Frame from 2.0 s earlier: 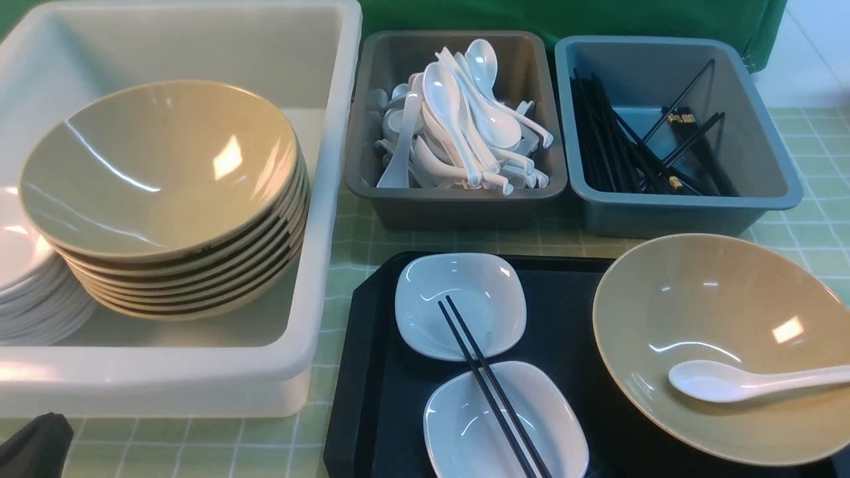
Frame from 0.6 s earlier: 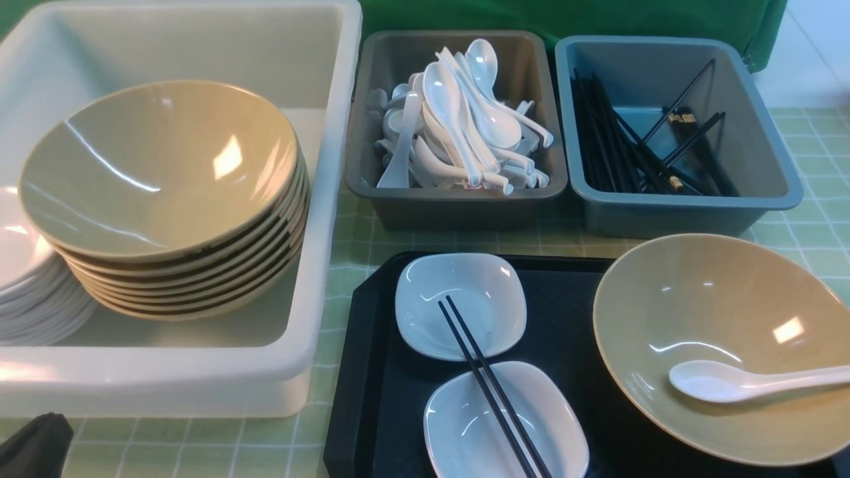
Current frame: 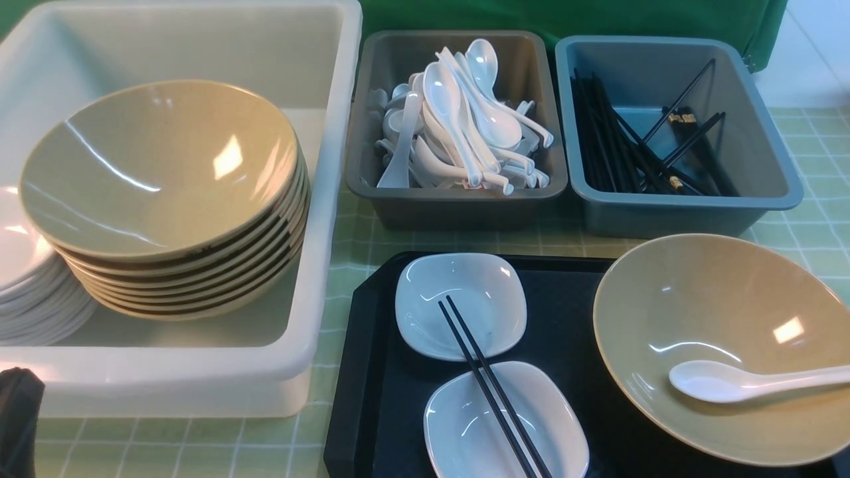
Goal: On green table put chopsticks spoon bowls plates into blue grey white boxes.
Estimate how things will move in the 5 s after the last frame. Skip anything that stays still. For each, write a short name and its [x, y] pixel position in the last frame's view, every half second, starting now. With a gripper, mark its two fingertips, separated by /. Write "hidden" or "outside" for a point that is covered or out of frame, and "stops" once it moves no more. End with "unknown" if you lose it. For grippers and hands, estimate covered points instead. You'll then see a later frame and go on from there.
white soup spoon: [760, 381] [760, 381] [760, 381] [760, 381] [760, 381] [760, 381] [755, 370] [728, 286] [641, 121] [507, 87] [472, 89]
robot's left gripper: [38, 382]/[39, 382] outside outside [182, 248]/[183, 249] [288, 360]/[288, 361] [286, 361]/[286, 361] [286, 362]/[286, 362] [297, 311]/[297, 311] [300, 262]/[301, 262] [299, 248]/[299, 248] [298, 269]/[299, 269]
robot's right gripper: outside outside outside outside [749, 333]/[758, 303] [769, 367]/[777, 330] [769, 380]/[771, 363] [719, 304]/[728, 292] [663, 122]/[675, 122] [484, 77]/[495, 79] [467, 55]/[502, 61]

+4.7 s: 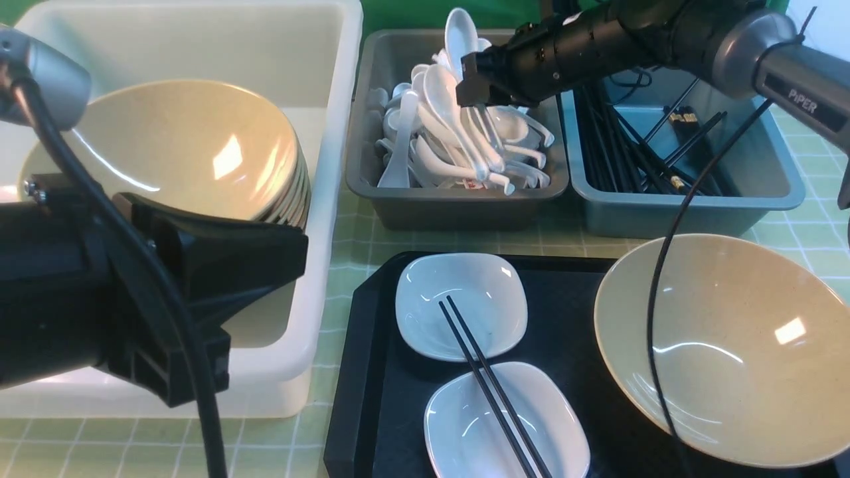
pair of black chopsticks: [498, 393] [498, 393] [498, 393] [498, 393] [498, 393] [503, 396] [521, 345] [579, 201] [620, 103] [615, 114] [604, 139]
robot's left gripper: [298, 250]/[298, 251] [298, 285]/[298, 286] [293, 324]/[294, 324] [195, 461]/[195, 461] [190, 470]/[190, 470] [193, 465]/[193, 465] [221, 428]/[221, 428] [233, 328]/[233, 328] [431, 273]/[431, 273] [463, 259]/[464, 259] [430, 248]/[430, 248]
robot's right gripper: [475, 79]/[488, 82] [473, 7]/[514, 13] [501, 179]/[553, 168] [462, 376]/[511, 358] [468, 398]/[512, 380] [488, 400]/[493, 397] [486, 334]/[491, 333] [542, 174]/[547, 175] [622, 47]/[626, 51] [619, 90]/[634, 101] [679, 61]/[712, 79]

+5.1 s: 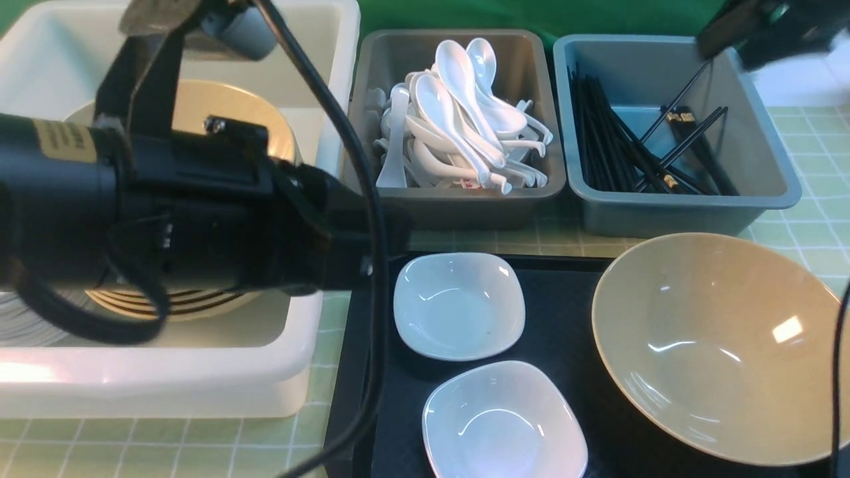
large beige bowl: [729, 349] [729, 349] [729, 349] [729, 349] [667, 326] [350, 146] [204, 98] [173, 136] [152, 159] stops
robot's left gripper: [404, 235]/[405, 235] [432, 279]/[435, 279] [531, 279]/[589, 299] [599, 300]/[659, 313] [639, 283]/[641, 284] [348, 5]/[350, 5] [2, 150]/[4, 149] [22, 164]/[28, 160] [5, 192]/[67, 172] [33, 49]/[107, 47] [321, 301]/[347, 338]
robot's right gripper: [710, 31]/[749, 44] [717, 82]/[764, 66] outside outside outside outside [658, 208]/[661, 203] [650, 174]/[655, 167] [588, 216]/[596, 210] [564, 262]/[586, 260] [525, 288]/[548, 292]

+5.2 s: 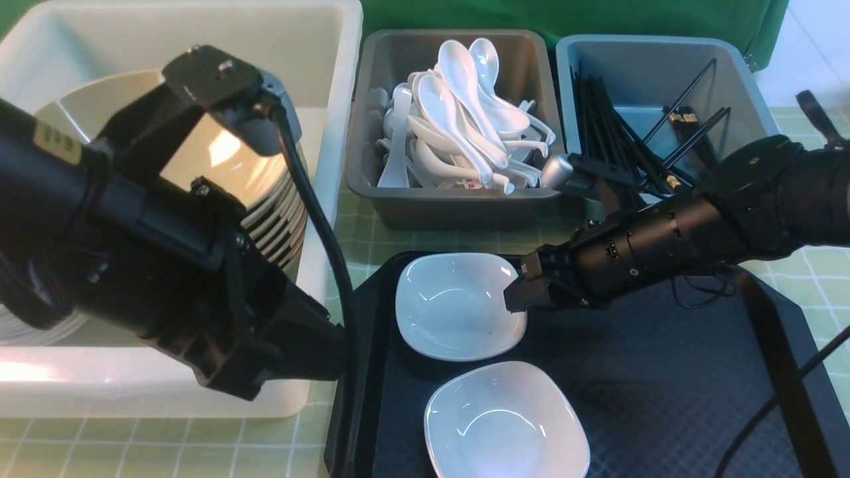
small white square dish: [461, 307] [466, 303] [454, 321] [548, 304] [645, 370] [650, 372] [651, 373] [652, 374] [594, 278] [515, 148] [255, 78]
robot's left gripper: [322, 330]/[343, 360] [295, 338]/[314, 367] [250, 392]/[268, 424] [263, 350]/[284, 379] [344, 307]/[368, 324] [383, 256]/[439, 284] [530, 270]/[583, 297] [589, 313]/[636, 337] [627, 347]/[629, 347] [629, 152]/[631, 153] [152, 66]/[154, 65]
robot's right gripper: [523, 285]/[546, 289] [526, 294]/[548, 298] [519, 291]/[523, 292] [651, 267]/[655, 268] [723, 345]/[730, 346] [738, 344]/[794, 348] [773, 360]/[832, 332] outside outside [785, 308]/[815, 253] [564, 181]/[565, 178]

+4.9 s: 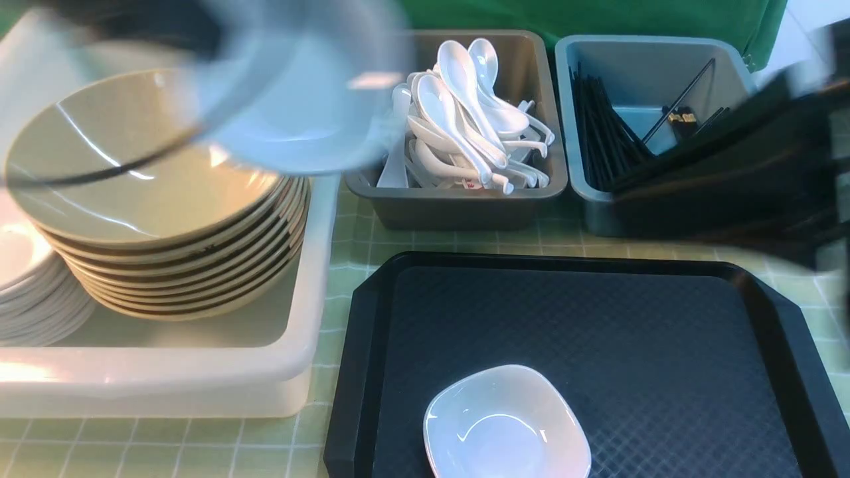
small white square dish: [295, 69] [0, 139] [5, 239] [5, 234] [5, 234] [5, 234] [5, 234] hidden hidden [5, 234] [5, 234]
small white square dish: [506, 432] [506, 432] [506, 432] [506, 432] [506, 432] [506, 432] [506, 432] [477, 367] [423, 246] [326, 151] [54, 163]
robot's left gripper: [226, 50]/[229, 50] outside outside outside outside [294, 187]/[341, 202] [457, 332]/[480, 377] [477, 381]/[493, 418] [517, 338]/[518, 339] [229, 112]/[231, 113] outside
robot's right gripper: [618, 151]/[620, 148] [398, 299]/[399, 295] [396, 294]/[397, 290] [397, 298]/[399, 292] [478, 272]/[481, 263] [717, 276]/[722, 264] [755, 377]/[761, 362] [766, 417]/[771, 400] [747, 387]/[753, 369] [503, 328]/[507, 305] [297, 329]/[298, 324]

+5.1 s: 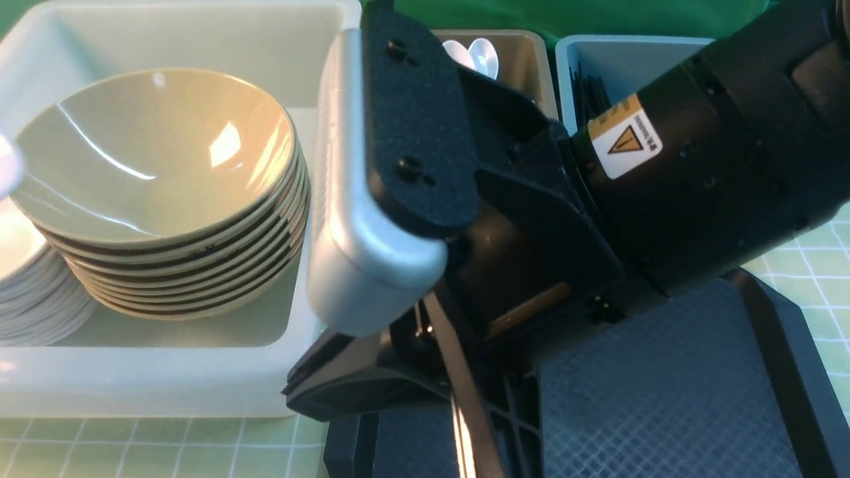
small white square dish: [0, 166] [0, 210] [4, 226] [4, 226] hidden hidden hidden [4, 226] stops
robot's left gripper: outside outside outside outside/[13, 125] [151, 235]/[180, 242] [135, 462]/[135, 462] [78, 411]/[78, 411] [44, 374]/[44, 374] [73, 430]/[73, 429] [90, 431]/[90, 431] [92, 431]/[92, 431]
robot's right gripper: [293, 336]/[294, 332] [291, 338]/[292, 333] [289, 334]/[290, 329] [495, 157]/[497, 154] [833, 125]/[838, 122] outside outside outside outside outside outside

